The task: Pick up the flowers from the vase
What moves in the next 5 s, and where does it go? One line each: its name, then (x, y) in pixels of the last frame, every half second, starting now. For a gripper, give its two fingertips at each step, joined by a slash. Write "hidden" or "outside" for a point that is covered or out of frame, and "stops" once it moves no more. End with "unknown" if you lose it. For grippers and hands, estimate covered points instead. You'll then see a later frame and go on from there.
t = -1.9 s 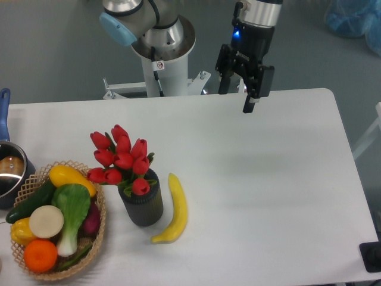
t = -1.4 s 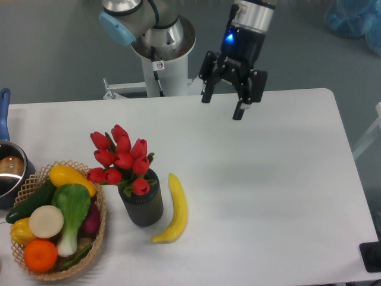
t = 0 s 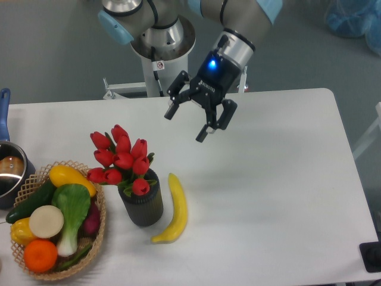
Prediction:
gripper: (196, 139)/(167, 118) (195, 160)/(168, 137) (189, 165)/(164, 141) (176, 175)/(153, 148) (167, 173)/(143, 145) (165, 176)/(143, 148) (158, 176)/(137, 149) (156, 182)/(136, 155) (153, 184)/(134, 157) (146, 187)/(128, 159) (140, 189)/(123, 160)

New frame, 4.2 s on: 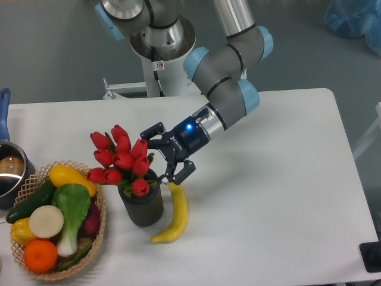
red tulip bouquet: (124, 164) (124, 164) (124, 164) (122, 163) (120, 163) (120, 162) (120, 162) (121, 161) (123, 153) (122, 143) (119, 131)
gripper: (151, 185)/(132, 157) (144, 187)/(126, 159) (138, 189)/(121, 161) (135, 192)/(119, 163) (130, 192)/(116, 165) (127, 189)/(116, 169) (126, 187)/(117, 171) (128, 185)/(119, 171) (129, 178)/(119, 164) (127, 171)/(116, 156) (123, 163)/(111, 146)

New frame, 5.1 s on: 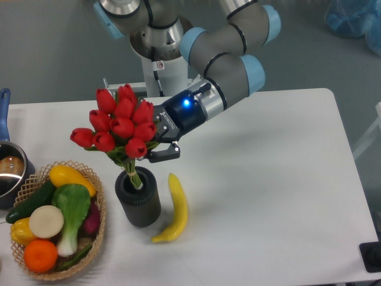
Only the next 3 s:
red tulip bouquet: (118, 129) (115, 118) (111, 106) (114, 95) (156, 95) (195, 99) (202, 102)
gripper: (122, 161)/(111, 144) (117, 151)/(105, 133) (114, 143)/(102, 124) (109, 129)/(96, 109) (160, 131)/(144, 113) (197, 136)/(180, 119) (201, 135)/(183, 119)

